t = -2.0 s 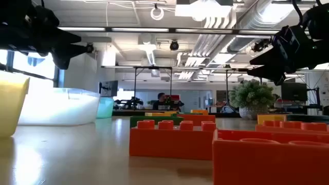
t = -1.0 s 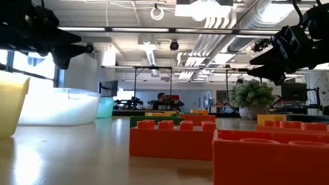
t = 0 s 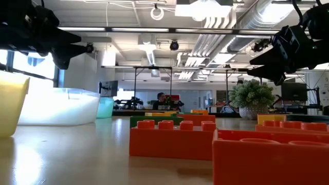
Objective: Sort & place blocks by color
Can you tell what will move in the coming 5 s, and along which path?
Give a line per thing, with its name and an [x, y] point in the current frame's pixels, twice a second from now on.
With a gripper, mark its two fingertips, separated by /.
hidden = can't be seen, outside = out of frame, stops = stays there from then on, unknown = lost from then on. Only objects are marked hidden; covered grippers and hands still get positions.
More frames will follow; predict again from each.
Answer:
robot's left gripper: [90, 51]/[85, 44] [90, 51]/[85, 44] [90, 51]/[85, 44] [91, 51]/[87, 44] [91, 39]/[87, 31] [99, 13]/[96, 7] [114, 18]/[111, 14] [127, 6]/outside [138, 21]/[137, 9] [151, 45]/[151, 36] [159, 78]/[160, 74]

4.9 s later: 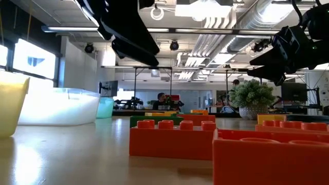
green toy brick: [156, 123] [156, 123] [156, 123] [156, 124] [148, 117] [135, 80] [112, 64] [90, 79] [88, 90] hidden hidden
robot's left gripper: [160, 71]/[161, 65] [156, 101]/[156, 102] [157, 121]/[158, 124] [158, 131]/[158, 136] [151, 123]/[151, 124] [141, 71]/[142, 72] [106, 62]/[107, 62] [85, 80]/[87, 80] [84, 88]/[87, 89] [83, 88]/[88, 89] [89, 79]/[97, 78]

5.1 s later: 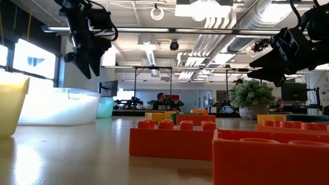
yellow toy brick: [271, 120] [271, 120] [271, 120] [271, 120] [271, 120] [271, 120] [271, 120] [270, 120] [268, 120] [221, 77] [184, 30]
robot's left gripper: [91, 75]/[98, 73] [94, 54]/[101, 47] [92, 49]/[98, 40] [92, 49]/[98, 40] [92, 49]/[98, 41] [92, 50]/[99, 41] [92, 50]/[99, 41] [92, 50]/[99, 41] [92, 50]/[99, 41] [111, 38]/[116, 28] [130, 31]/[136, 18]
robot's right gripper: [249, 68]/[247, 77] [246, 65]/[246, 76] [246, 19]/[243, 31] [246, 52]/[242, 61] [243, 62]/[234, 70] [265, 95]/[248, 97] [279, 118]/[259, 116] [285, 125]/[265, 121] [283, 127]/[273, 125] [229, 82]/[226, 85] [183, 34]/[185, 39]

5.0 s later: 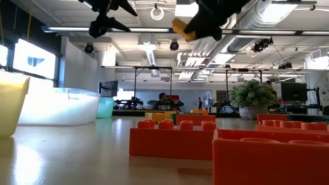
yellow toy brick: [184, 30] [170, 32] [162, 49] [156, 48] [155, 47] [137, 41] [79, 19] [39, 11] hidden hidden hidden
robot's left gripper: [130, 31]/[136, 18] [144, 38]/[150, 24] [147, 48]/[154, 35] [153, 55]/[160, 43] [155, 51]/[157, 46] [134, 47]/[136, 43] [86, 28]/[84, 22] [19, 18]/[11, 9] outside outside outside
robot's right gripper: [183, 34]/[185, 39] [170, 40]/[172, 43] [165, 60]/[167, 61] [160, 56]/[162, 57] [160, 57]/[163, 57] [155, 49]/[160, 54] [155, 46]/[162, 57] [160, 49]/[167, 62] [182, 70]/[188, 78] [187, 83]/[195, 89] [194, 112]/[202, 115]

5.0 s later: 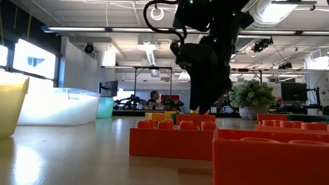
red toy brick: [196, 121] [198, 120] [200, 118] [194, 114] [154, 83] [122, 46] [115, 30] [107, 14] [109, 16] [97, 28] [67, 50]
robot's left gripper: outside outside outside outside [41, 27]/[29, 10] [82, 33]/[75, 22] [104, 29]/[99, 14] [111, 29]/[107, 15] [113, 23]/[112, 19] [101, 34]/[99, 31] [75, 52]/[72, 51]
robot's right gripper: [194, 112]/[202, 115] [198, 122]/[206, 125] [203, 123]/[210, 127] [203, 122]/[206, 124] [153, 86]/[156, 92] [118, 46]/[120, 53] [112, 32]/[115, 37] [108, 19]/[111, 24] [109, 22]/[112, 28] [109, 21]/[114, 30] [116, 34]/[125, 48]

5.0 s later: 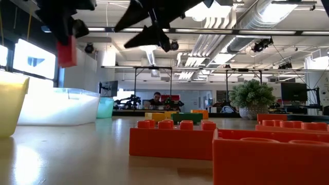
red toy brick: [67, 50] [48, 59] [40, 78] [39, 87] hidden hidden hidden hidden hidden hidden hidden
green toy brick: [193, 117] [193, 117] [193, 117] [193, 117] [193, 117] [188, 110] [179, 97] [167, 83] [149, 60] [136, 45] [132, 42]
robot's left gripper: [75, 52]/[72, 51] [59, 59]/[56, 58] [50, 78]/[47, 77] [52, 86]/[47, 86] [48, 87]/[42, 85] [48, 86]/[42, 84] [69, 68]/[67, 63] [100, 65]/[105, 60] [126, 52]/[131, 43] [130, 47]/[134, 38] [132, 43]/[133, 39]
robot's right gripper: [116, 34]/[125, 48] [149, 74]/[156, 79] [175, 88]/[174, 90] [190, 95]/[186, 96] [195, 109]/[190, 110] [199, 121]/[194, 120] [199, 117]/[196, 117] [173, 84]/[172, 85] [155, 63]/[155, 63] [138, 50]/[141, 50] [137, 48]/[140, 49]

